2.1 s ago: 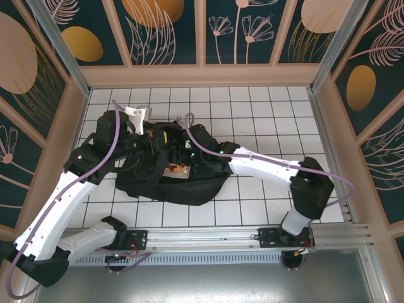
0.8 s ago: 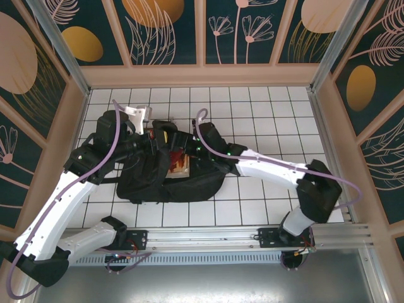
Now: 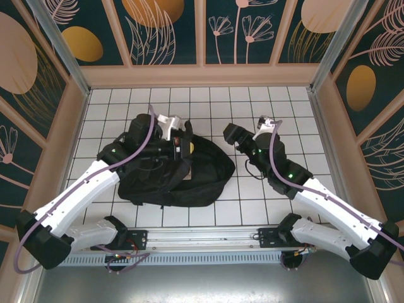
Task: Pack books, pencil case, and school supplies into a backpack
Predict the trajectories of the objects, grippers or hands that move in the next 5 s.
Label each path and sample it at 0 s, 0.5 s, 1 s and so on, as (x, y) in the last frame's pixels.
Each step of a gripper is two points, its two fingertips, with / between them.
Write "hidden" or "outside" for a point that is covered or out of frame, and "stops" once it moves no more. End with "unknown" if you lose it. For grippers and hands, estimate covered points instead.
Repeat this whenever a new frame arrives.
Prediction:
black backpack: (176, 169) (180, 171) (184, 171) (182, 171) (183, 171) (206, 156) (201, 160) (199, 153) (197, 147) stops
left gripper: (192, 146)/(192, 150) (199, 156)/(197, 161) (170, 172)/(168, 177) (163, 188)/(161, 193) (160, 182)/(158, 187) (163, 179)/(162, 184) (166, 163)/(165, 167) (172, 148)/(170, 152) (177, 132)/(175, 137) (198, 140)/(196, 144) (217, 150)/(215, 154)
right gripper: (226, 130)/(227, 135) (231, 127)/(231, 132) (200, 126)/(201, 131) (192, 131)/(194, 136) (199, 137)/(201, 140) (242, 140)/(242, 143) (236, 157)/(236, 161) (221, 159)/(222, 164) (207, 161)/(209, 166) (222, 150)/(223, 154) (241, 143)/(241, 147)

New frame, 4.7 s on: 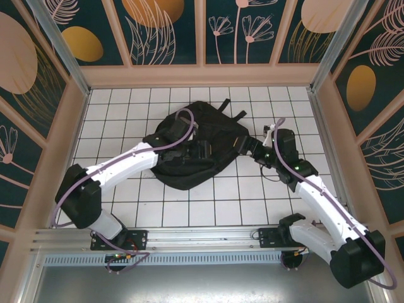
black backpack: (197, 144) (197, 144) (197, 144) (197, 144) (196, 143) (193, 141) (191, 140) (190, 139) stops
left gripper: (210, 148)/(208, 153) (222, 151)/(220, 155) (231, 134)/(227, 143) (234, 135)/(229, 142) (229, 134)/(226, 141) (221, 137)/(217, 144) (215, 139)/(212, 145) (213, 140)/(209, 146) (210, 142)/(207, 148) (207, 144)/(204, 150) (203, 144)/(201, 150)
right gripper: (236, 141)/(236, 146) (244, 144)/(244, 148) (246, 143)/(246, 147) (244, 142)/(244, 147) (234, 146)/(235, 151) (222, 152)/(225, 158) (215, 153)/(218, 159) (212, 152)/(215, 158) (209, 153)/(212, 159) (207, 153)/(210, 159) (206, 151)/(209, 158)

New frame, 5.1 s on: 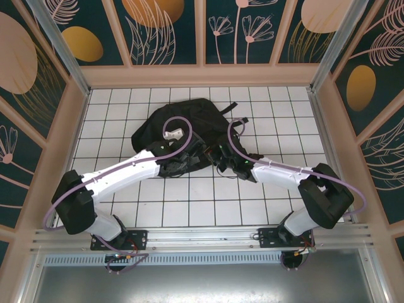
left gripper: (203, 144)/(201, 150) (201, 146)/(199, 152) (199, 148)/(196, 154) (197, 150)/(194, 155) (195, 151)/(193, 156) (192, 152)/(191, 156) (196, 152)/(194, 157) (197, 152)/(195, 157) (198, 150)/(196, 155) (195, 150)/(193, 155) (191, 154)/(190, 157)
right gripper: (206, 150)/(209, 157) (209, 146)/(212, 153) (212, 141)/(214, 148) (213, 139)/(216, 147) (213, 142)/(216, 149) (213, 144)/(216, 150) (212, 147)/(215, 153) (211, 149)/(214, 155) (210, 149)/(213, 155) (203, 149)/(207, 157) (200, 153)/(203, 159)

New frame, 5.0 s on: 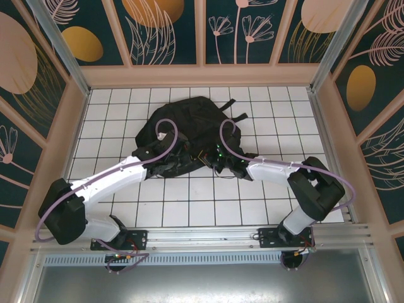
black backpack: (188, 137) (189, 137) (189, 137) (195, 138) (197, 143) (197, 145) (196, 146) stops
left gripper: (191, 154)/(190, 157) (183, 156)/(182, 159) (193, 150)/(191, 155) (202, 150)/(200, 155) (208, 150)/(207, 155) (209, 161)/(208, 165) (209, 164)/(207, 167) (209, 166)/(207, 169) (208, 168)/(205, 170) (205, 169)/(202, 171) (202, 170)/(199, 172)
right gripper: (200, 153)/(203, 159) (201, 153)/(203, 158) (203, 153)/(205, 157) (211, 151)/(212, 155) (216, 157)/(217, 160) stops

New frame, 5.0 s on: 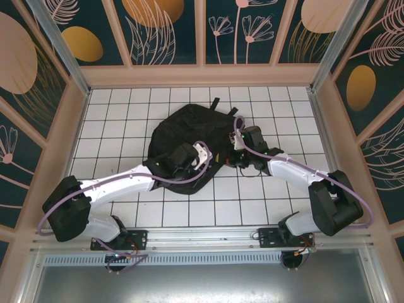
black backpack: (193, 147) (198, 143) (199, 141) (201, 143) (193, 147) (185, 151) (184, 151) (184, 151) (185, 150) (190, 147) (192, 143)
left gripper: (202, 170)/(199, 172) (193, 177)/(190, 179) (193, 177)/(191, 179) (203, 179)/(199, 182) (208, 177)/(205, 180) (214, 175)/(211, 178) (213, 175)/(210, 178) (210, 177)/(207, 180) (207, 179)/(205, 181) (200, 184)/(197, 186) (200, 185)/(197, 187)
right gripper: (217, 157)/(218, 160) (225, 150)/(225, 153) (223, 141)/(225, 146) (222, 129)/(224, 135) (220, 135)/(222, 140) (217, 140)/(219, 145) (217, 143)/(219, 149) (219, 147)/(220, 151) (220, 150)/(221, 154) (227, 141)/(228, 145) (226, 130)/(228, 134)

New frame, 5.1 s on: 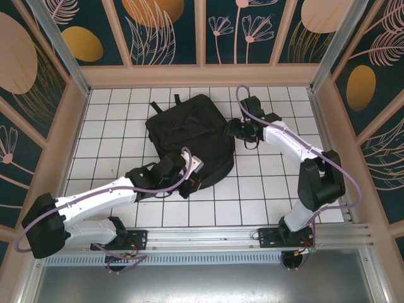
black backpack: (193, 142) (192, 143) (185, 150) (181, 155) (181, 155) (181, 154) (181, 154) (183, 153) stops
left gripper: (200, 185)/(198, 187) (208, 185)/(205, 187) (220, 178)/(217, 181) (225, 174)/(222, 176) (224, 174)/(222, 176) (221, 175)/(219, 177) (216, 176)/(214, 179) (211, 178)/(209, 180) (213, 176)/(210, 179) (223, 175)/(220, 178) (227, 178)/(224, 181)
right gripper: (225, 128)/(227, 132) (216, 126)/(217, 131) (210, 116)/(211, 121) (222, 121)/(223, 126) (229, 139)/(230, 144) (229, 148)/(230, 153) (229, 152)/(230, 155) (233, 153)/(234, 156) (236, 152)/(237, 155) (233, 154)/(234, 157) (231, 154)/(232, 157)

